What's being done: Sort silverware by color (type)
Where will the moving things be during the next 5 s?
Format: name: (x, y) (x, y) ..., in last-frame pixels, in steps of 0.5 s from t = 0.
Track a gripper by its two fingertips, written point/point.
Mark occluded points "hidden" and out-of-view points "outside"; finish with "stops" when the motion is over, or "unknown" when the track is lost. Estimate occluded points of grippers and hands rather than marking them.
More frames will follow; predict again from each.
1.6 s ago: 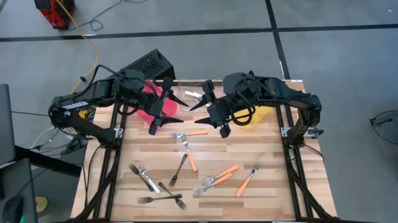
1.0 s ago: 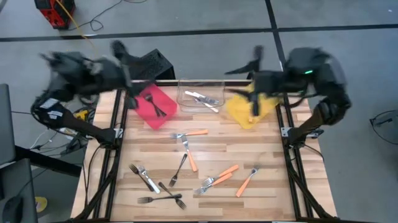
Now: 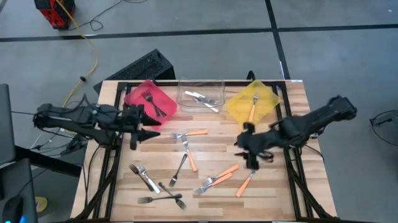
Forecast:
orange-handled fork: (220, 175) (220, 175) (220, 175) (221, 174) (222, 167) (224, 139) (232, 111) (247, 101) (257, 93) (257, 95) (256, 98)
robot's left gripper: (161, 125)/(160, 133) (160, 129)/(159, 138) (157, 130)/(155, 138) (157, 129)/(156, 137) (157, 128)/(156, 137) (157, 127)/(156, 136) (157, 123)/(157, 132) (157, 121)/(157, 130) (154, 119)/(154, 128) (147, 114)/(147, 123) (147, 114)/(148, 123)
robot's right gripper: (235, 156)/(235, 146) (231, 178)/(229, 167) (235, 176)/(232, 165) (233, 173)/(231, 166) (231, 169)/(231, 166) (225, 149)/(226, 145) (233, 118)/(236, 117) (255, 108)/(258, 110) (254, 101)/(258, 102) (253, 102)/(257, 103) (253, 106)/(257, 107)

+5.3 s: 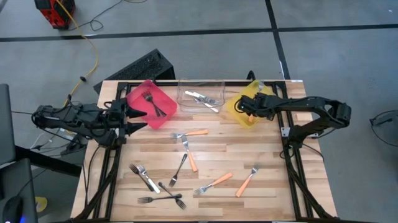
orange-handled fork: (256, 98) (253, 102) (250, 106) stops
robot's right gripper: (252, 108)/(255, 109) (250, 109)/(254, 110) (245, 105)/(253, 107) (224, 112)/(228, 107) (223, 162)/(222, 152) (234, 184)/(231, 175) (237, 187)/(234, 177) (242, 188)/(238, 179) (242, 189)/(238, 180) (245, 193)/(240, 183) (246, 192)/(240, 182)

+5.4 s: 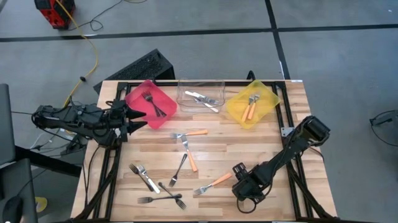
orange-handled fork: hidden hidden hidden hidden hidden hidden (235, 165) (232, 152) (240, 133) (251, 112) (256, 105)
robot's right gripper: (247, 191)/(241, 181) (246, 189)/(243, 182) (244, 187)/(244, 184) (245, 189)/(245, 186) (241, 191)/(241, 188) (235, 183)/(235, 180) (224, 163)/(225, 160) (225, 146)/(227, 144) (233, 121)/(235, 120) (247, 99)/(250, 98) (255, 98)/(258, 98)

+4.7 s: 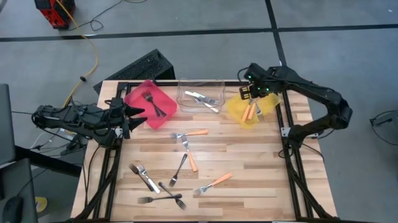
orange-handled fork: (256, 103) (256, 105) (252, 96) (254, 94) (253, 97) (253, 100) (254, 103) stops
robot's right gripper: (252, 95)/(255, 94) (254, 97)/(257, 97) (254, 89)/(256, 90) (251, 88)/(254, 88) (253, 91)/(255, 92) (252, 94)/(255, 95) (253, 96)/(257, 97) (250, 91)/(257, 94) (244, 82)/(253, 81) (221, 114)/(224, 107) (215, 162)/(213, 151)

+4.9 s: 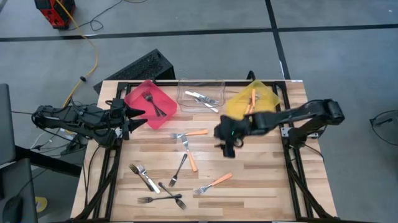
orange-handled fork: (213, 184) (213, 184) (213, 184) (213, 184) (214, 181) (216, 177) (219, 171) (224, 157) (229, 144) (239, 126) (250, 105)
robot's right gripper: (214, 148)/(214, 138) (221, 184)/(217, 174) (220, 187)/(217, 177) (223, 184)/(220, 174) (224, 177)/(224, 174) (225, 177)/(225, 174) (224, 179)/(224, 176) (227, 178)/(227, 175) (229, 161)/(230, 158) (237, 132)/(240, 131) (250, 110)/(253, 110)

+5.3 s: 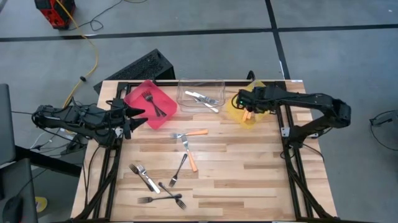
orange-handled fork: (251, 96) (250, 100) (250, 101) (250, 102) (250, 102) (248, 106) stops
robot's right gripper: (253, 106)/(256, 107) (248, 107)/(250, 107) (247, 108)/(250, 109) (248, 106)/(250, 107) (248, 105)/(251, 106) (245, 110)/(249, 111) (245, 106)/(251, 108) (248, 95)/(255, 96) (242, 98)/(247, 95) (225, 120)/(226, 113) (234, 120)/(232, 110)

